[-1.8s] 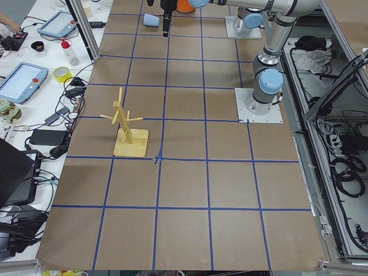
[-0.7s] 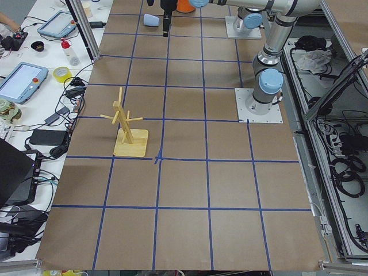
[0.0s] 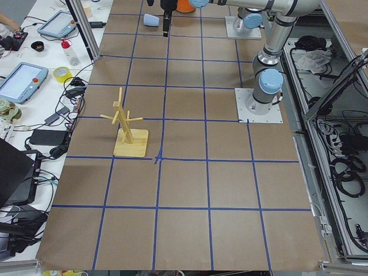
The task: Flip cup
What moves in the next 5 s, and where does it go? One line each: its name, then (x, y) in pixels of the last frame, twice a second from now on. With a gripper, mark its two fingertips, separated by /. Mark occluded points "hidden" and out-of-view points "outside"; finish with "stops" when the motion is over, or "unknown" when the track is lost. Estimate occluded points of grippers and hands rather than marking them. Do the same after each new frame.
light blue cup: (151, 21) (151, 21) (151, 21) (151, 21) (151, 20) (151, 19) (150, 17) (150, 21) (150, 33) (150, 45) (153, 54)
left gripper: (151, 6)/(151, 3) (151, 6)/(151, 4) (151, 7)/(151, 4) (150, 14)/(150, 10) (149, 21)/(149, 16) (148, 21)/(149, 16) (148, 21)/(148, 16) (147, 25)/(149, 21) (146, 34)/(152, 33) (145, 43)/(156, 45) (147, 51)/(160, 53)

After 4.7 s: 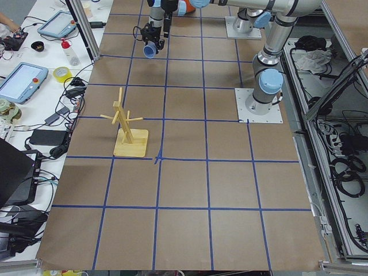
light blue cup: (150, 50) (155, 57) (159, 64) (161, 65) (161, 66) (161, 66) (161, 66) (161, 66) hidden hidden hidden
left gripper: (144, 47)/(157, 49) (149, 54)/(162, 55) (153, 60)/(166, 61) (154, 61)/(168, 61) (154, 60)/(168, 60) (154, 59)/(168, 60) outside outside outside outside outside
right gripper: (166, 38)/(166, 34) (166, 38)/(166, 34) (166, 38)/(166, 34) (166, 38)/(166, 34) (166, 38)/(166, 34) (165, 41)/(166, 37) (164, 50)/(165, 46) (163, 60)/(163, 55) (160, 64)/(161, 57) (157, 63)/(157, 51) (156, 64)/(156, 50)

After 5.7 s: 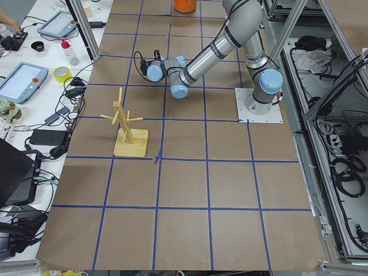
light blue cup: hidden hidden hidden hidden hidden (148, 75) (138, 82) (132, 90) (133, 93) stops
right gripper: (157, 64)/(157, 51) (156, 63)/(156, 51) (155, 61)/(155, 51) (155, 59)/(154, 51) (151, 66)/(151, 60) (148, 73)/(148, 70) (138, 79)/(139, 76) (132, 86)/(133, 82) (134, 87)/(134, 83) (137, 82)/(137, 78) (141, 78)/(140, 74)

